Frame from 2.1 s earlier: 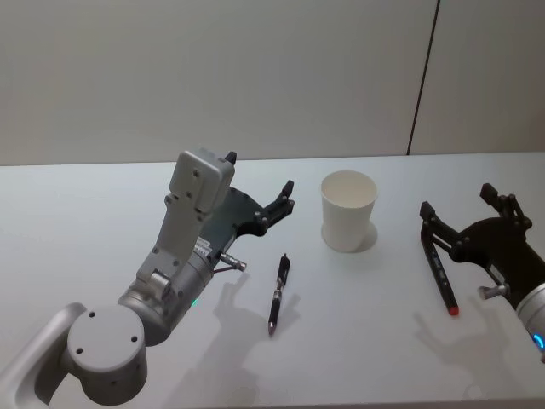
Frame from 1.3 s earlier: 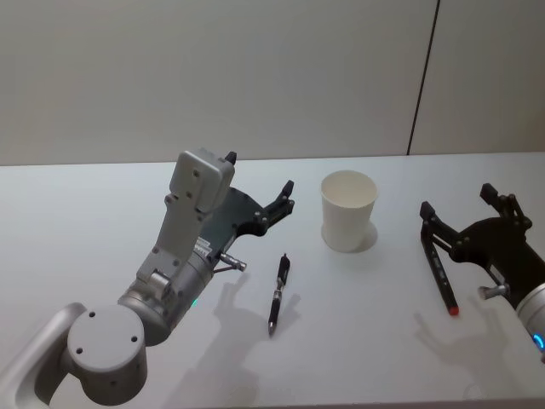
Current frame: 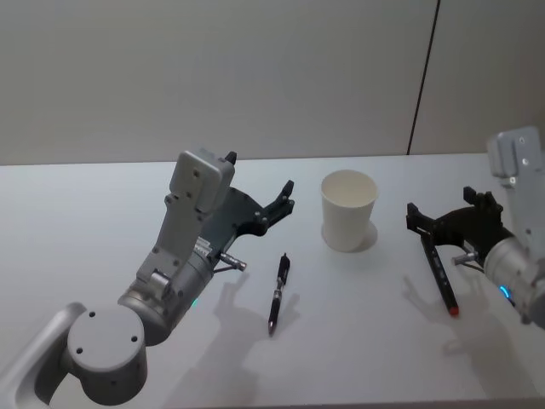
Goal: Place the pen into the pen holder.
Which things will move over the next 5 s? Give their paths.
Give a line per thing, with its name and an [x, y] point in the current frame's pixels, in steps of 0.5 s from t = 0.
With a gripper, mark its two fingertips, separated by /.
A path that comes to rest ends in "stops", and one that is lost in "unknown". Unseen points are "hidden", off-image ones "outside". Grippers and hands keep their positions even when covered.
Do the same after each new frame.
black marker with red ends: [439, 273] [439, 273] [439, 273] [439, 273] [439, 273] [439, 273] [438, 273] [436, 266] [432, 243] [424, 203] [409, 164]
robot's right gripper: [410, 210]/[464, 193] [413, 222]/[464, 207] [408, 230]/[455, 218] [398, 237]/[444, 227] [395, 240]/[441, 232] [400, 241]/[435, 234] [413, 244]/[427, 241] [417, 241]/[425, 240] [412, 210]/[420, 208] [404, 165]/[413, 164] [393, 122]/[402, 120]

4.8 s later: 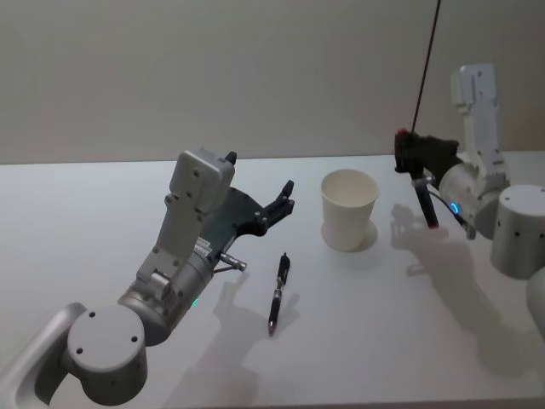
black marker with red ends: [417, 179] [395, 142] [371, 116] [359, 126] [351, 136] [353, 144] [348, 165] [341, 192] [340, 201] stops
robot's right gripper: [398, 140]/[407, 138] [381, 96]/[390, 93] [355, 73]/[364, 70] [339, 83]/[348, 79] [335, 96]/[344, 92] [339, 103]/[347, 100] [341, 112]/[350, 109] [332, 118]/[360, 109] [329, 121]/[378, 105] [351, 112]/[398, 99] [390, 114]/[439, 100]

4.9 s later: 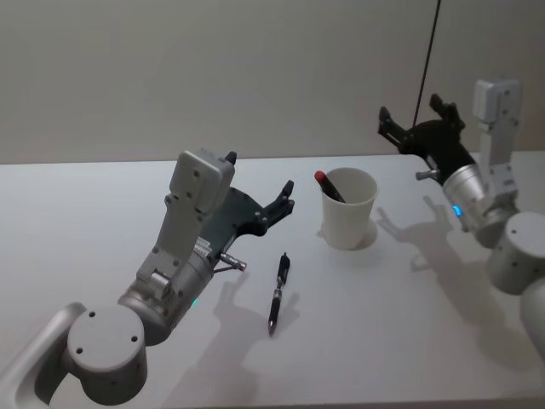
robot's left gripper: [231, 158]/[286, 186] [231, 158]/[286, 186] [231, 158]/[286, 186] [231, 158]/[286, 186] [231, 160]/[285, 188] [223, 179]/[277, 204] [218, 213]/[270, 235] [228, 247]/[277, 266] [237, 264]/[285, 281] [243, 273]/[289, 291] [247, 281]/[292, 300]
robot's right gripper: [381, 113]/[429, 100] [418, 129]/[467, 113] [441, 156]/[491, 138] [452, 181]/[502, 162] [456, 190]/[506, 170] stops

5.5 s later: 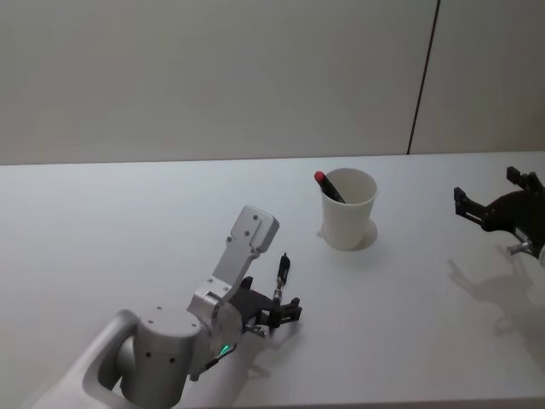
black and silver ballpoint pen: [278, 293] [278, 293] [282, 293] [279, 283] [271, 265] [264, 247] [261, 217] [291, 194] [324, 188] [348, 196] [357, 205]
robot's left gripper: [249, 283]/[293, 304] [253, 286]/[289, 304] [268, 298]/[282, 305] [272, 301]/[279, 305] [267, 288]/[274, 291] [252, 258]/[259, 262] [247, 228]/[255, 232] [273, 206]/[280, 210] [308, 199]/[315, 204] [329, 207]/[336, 213] [337, 213]/[343, 220]

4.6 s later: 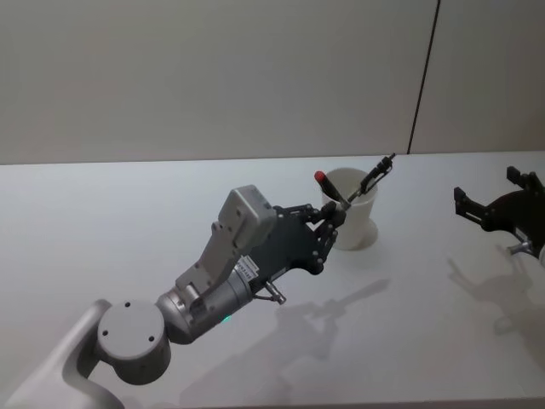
black and silver ballpoint pen: [352, 199] [358, 206] stops
robot's left gripper: [332, 208]/[338, 215] [338, 214]/[344, 221] stops
robot's right gripper: [457, 194]/[507, 173] [457, 194]/[507, 173] [455, 193]/[506, 172] [445, 198]/[492, 175] [435, 215]/[477, 191] [432, 226]/[469, 205] [421, 224]/[452, 209] [407, 213]/[435, 204] [396, 195]/[424, 192] [383, 187]/[410, 189] [374, 184]/[400, 189]

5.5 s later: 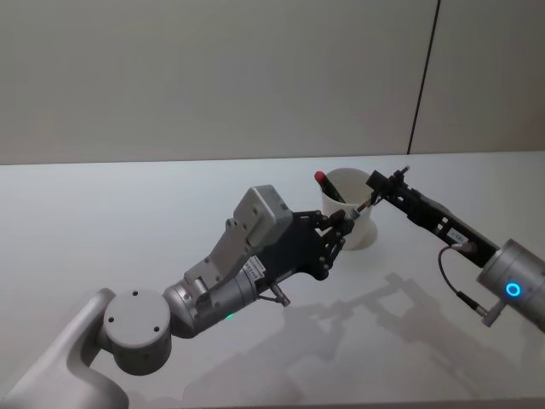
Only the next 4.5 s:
black and silver ballpoint pen: [361, 207] [361, 207] [361, 207] [361, 207] [364, 204] [368, 201] [381, 186] [398, 162] [401, 144] [392, 146]
robot's left gripper: [340, 216]/[346, 223] [340, 216]/[346, 223] [340, 216]/[346, 223] [340, 216]/[346, 223] [340, 216]/[346, 223] [335, 206]/[357, 232] [326, 197]/[364, 242] stops
robot's right gripper: [371, 178]/[392, 183] [369, 180]/[390, 185] [372, 185]/[388, 189] [381, 180]/[388, 182] [387, 175]/[389, 176] [390, 171]/[393, 172] [399, 161]/[402, 160] [414, 132]/[418, 131] [415, 112]/[420, 111] [403, 115]/[408, 113]

